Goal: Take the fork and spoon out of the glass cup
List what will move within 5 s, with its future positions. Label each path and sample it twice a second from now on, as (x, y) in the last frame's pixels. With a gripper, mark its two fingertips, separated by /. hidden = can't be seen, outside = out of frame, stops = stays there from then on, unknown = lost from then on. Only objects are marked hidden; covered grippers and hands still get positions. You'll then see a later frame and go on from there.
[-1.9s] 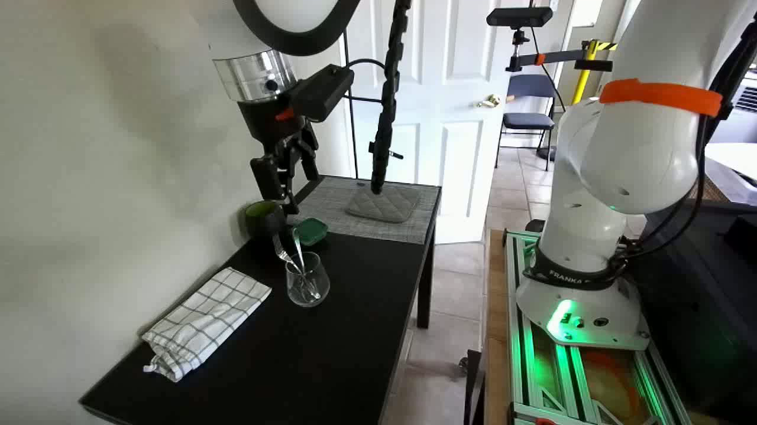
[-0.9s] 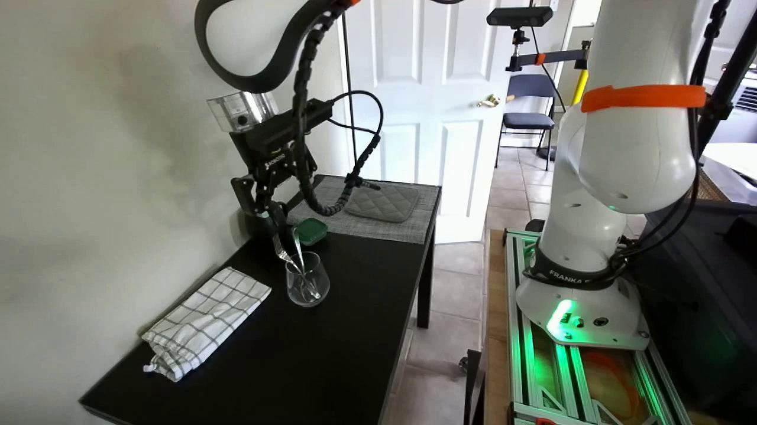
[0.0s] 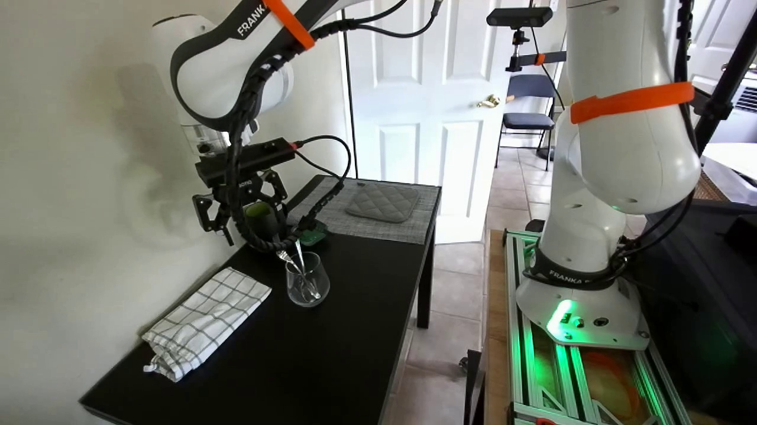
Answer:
gripper: (276, 221)/(234, 242) (288, 220)/(248, 240) (294, 230)/(262, 246) (294, 234)/(267, 247) (287, 238)/(273, 245) (288, 233)/(257, 247) (278, 243)/(269, 247) (274, 245)/(273, 245) (274, 244)/(272, 244) (284, 238)/(262, 247) (296, 233)/(258, 250)

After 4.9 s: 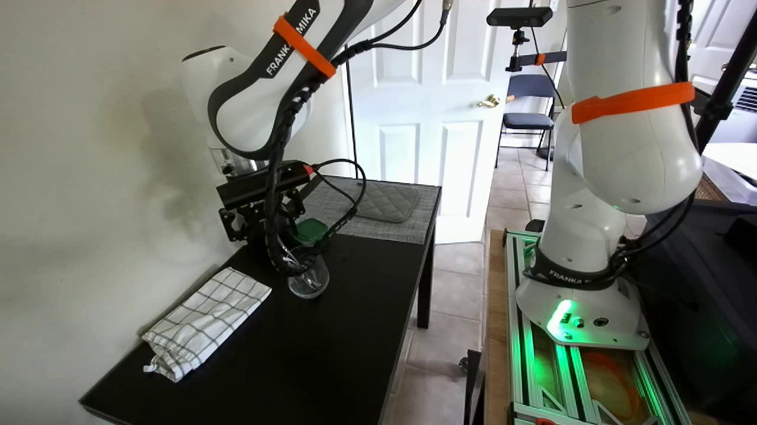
metal fork: (297, 264) (296, 263) (295, 261) (292, 252) (290, 243) (288, 233) (292, 209) (307, 192) (326, 194) (339, 212) (353, 231)
gripper: (294, 233)/(257, 250) (295, 240)/(269, 252) (285, 247)/(282, 248) (283, 246)/(282, 247) (273, 233)/(272, 234) (266, 209)/(265, 209) (275, 188)/(274, 189) (290, 174)/(288, 175) (310, 179)/(309, 180) (322, 199)/(321, 200) (337, 220)/(335, 220)

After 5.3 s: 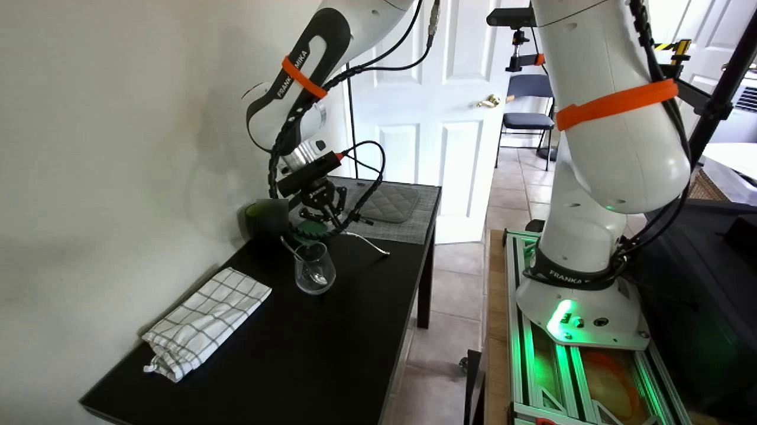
metal fork: (361, 238) (361, 238) (363, 240) (366, 243) (360, 246) (350, 251) stops
gripper: (342, 228)/(341, 228) (342, 227)/(341, 228) (347, 226)/(346, 227) (350, 229)/(349, 229) (344, 231)/(343, 232) (335, 233)/(334, 233) (334, 234)/(333, 235) (333, 238)/(332, 238) (335, 242)/(333, 242) (336, 243)/(335, 244) (339, 246)/(332, 250)

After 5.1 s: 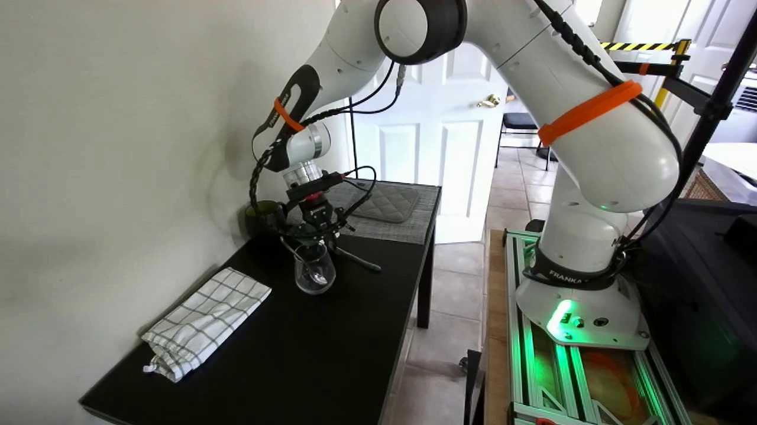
metal spoon: (305, 263) (305, 263) (305, 263) (305, 263) (305, 263) (305, 263) (305, 263) (304, 264) (300, 266) (296, 259) (292, 246)
gripper: (339, 246)/(331, 250) (340, 236)/(317, 247) (325, 216)/(293, 229) (318, 207)/(283, 221) (319, 224)/(282, 243) (314, 231)/(277, 250) (304, 235)/(272, 249) (293, 244)/(284, 248) (288, 243)/(285, 244) (286, 239)/(283, 240) (281, 221)/(278, 222)

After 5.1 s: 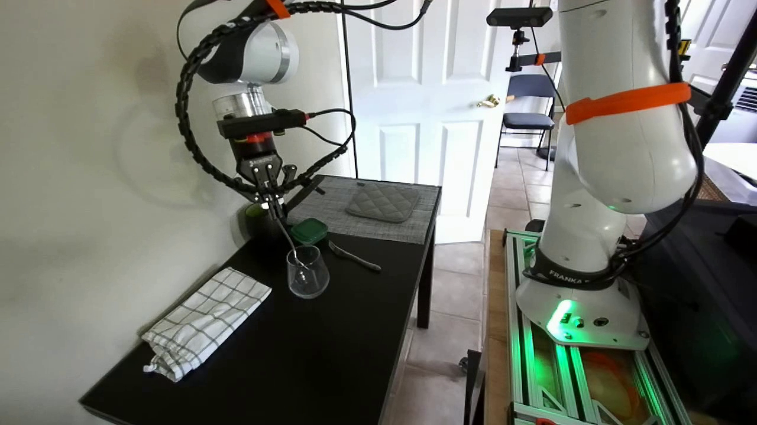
metal spoon: (291, 244) (293, 221) (306, 209) (325, 211) (340, 226) (349, 236) (355, 244) (358, 247) (358, 249) (358, 252) (358, 256)
gripper: (281, 218)/(278, 219) (282, 192)/(278, 193) (298, 177)/(294, 178) (314, 182)/(310, 183) (328, 202)/(325, 203) (340, 217)/(337, 219) (342, 223)/(340, 225) (342, 226)/(339, 227) (342, 227)/(339, 228) (345, 232)/(343, 233) (347, 236)/(344, 238)

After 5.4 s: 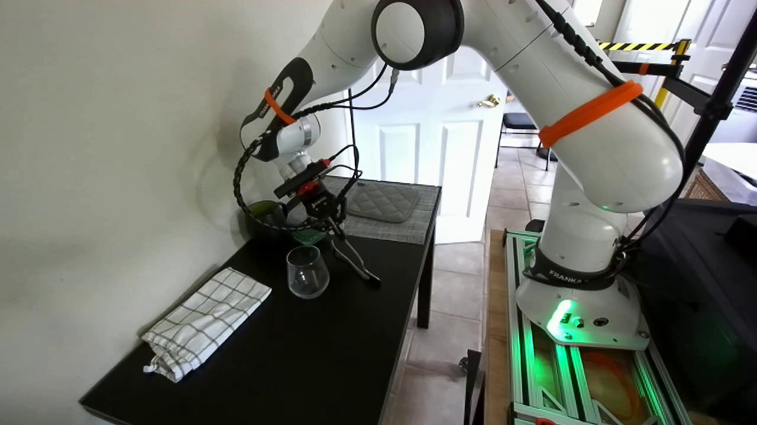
metal spoon: (357, 259) (345, 260) (338, 261) (337, 262) (339, 263) stops
gripper: (347, 237)/(345, 239) (337, 240)/(334, 241) (332, 242)/(329, 244) (332, 244)/(329, 246) (334, 243)/(327, 247) (334, 232)/(311, 246) (317, 208)/(286, 223) (313, 179)/(280, 193) (318, 161)/(286, 175) (327, 153)/(297, 167) (328, 152)/(299, 167)

